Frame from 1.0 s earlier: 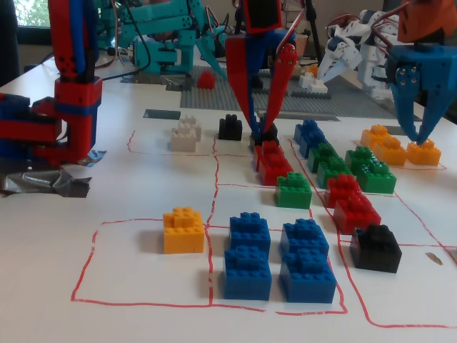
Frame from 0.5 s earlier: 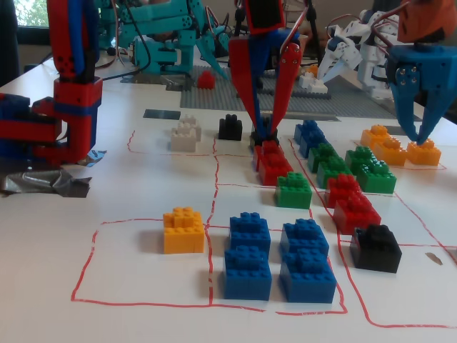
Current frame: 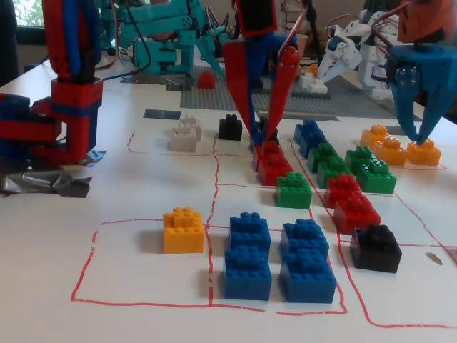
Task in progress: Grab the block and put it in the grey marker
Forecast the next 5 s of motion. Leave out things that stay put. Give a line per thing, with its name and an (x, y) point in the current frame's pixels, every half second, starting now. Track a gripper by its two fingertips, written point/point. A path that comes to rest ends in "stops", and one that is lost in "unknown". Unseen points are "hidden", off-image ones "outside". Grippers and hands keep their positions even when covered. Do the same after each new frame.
green block: (293, 191) (293, 191) (293, 191) (293, 191) (293, 191) (293, 191) (288, 189) (284, 165) (285, 104) (247, 65) (217, 60)
left gripper: (258, 146)/(266, 143) (239, 161)/(296, 161) (248, 167)/(306, 167) (255, 174)/(314, 175) (258, 182)/(320, 184) (264, 188)/(322, 191) (268, 191)/(309, 193) (265, 168)/(302, 171) (266, 110)/(305, 109) (230, 70)/(263, 66) (204, 65)/(231, 59)

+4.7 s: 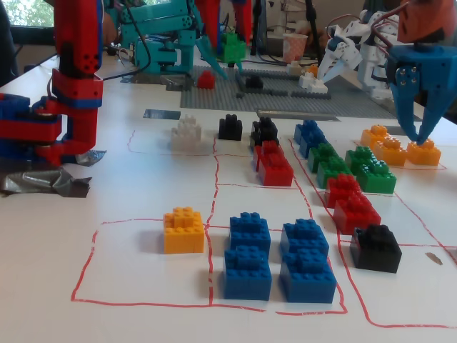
green block: (232, 49) (207, 67) (182, 86) (157, 105) stops
left gripper: (216, 54)/(247, 49) (195, 72)/(221, 66) (174, 91)/(195, 84) (153, 109)/(169, 101) (151, 108)/(165, 101) (153, 108)/(170, 100) (163, 96)/(178, 91) (173, 76)/(182, 72) (190, 60)/(194, 56) (223, 63)/(228, 59) (252, 78)/(258, 74)
right gripper: (415, 141)/(421, 144) (415, 141)/(421, 144) (415, 141)/(421, 144) (415, 141)/(421, 144) (415, 141)/(421, 144) (415, 141)/(421, 144) (415, 141)/(421, 144) (415, 141)/(421, 144) (417, 142)/(422, 145) (434, 147)/(440, 149) outside

